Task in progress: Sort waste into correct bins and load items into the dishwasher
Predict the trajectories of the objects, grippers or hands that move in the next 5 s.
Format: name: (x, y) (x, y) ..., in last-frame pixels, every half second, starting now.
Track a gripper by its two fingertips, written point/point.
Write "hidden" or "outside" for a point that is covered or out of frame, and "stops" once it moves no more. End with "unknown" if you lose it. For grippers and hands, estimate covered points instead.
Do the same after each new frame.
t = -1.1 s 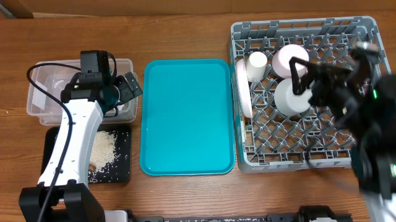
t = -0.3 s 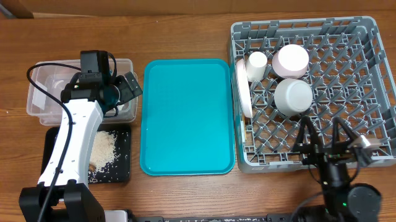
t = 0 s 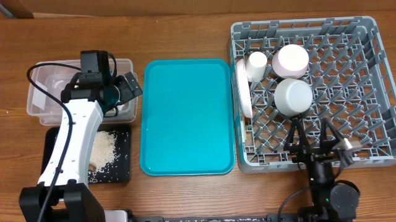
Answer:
robot's left gripper: (110, 102)/(136, 87) (110, 102)/(136, 87) (110, 102)/(136, 87) (110, 102)/(136, 87) (110, 102)/(136, 87) (111, 125)/(138, 109) (105, 139)/(134, 122) (107, 139)/(134, 127) (106, 126)/(131, 120) (106, 133)/(135, 128) (108, 130)/(141, 131)
robot's right gripper: (294, 119)/(322, 118) (281, 126)/(314, 123) stops

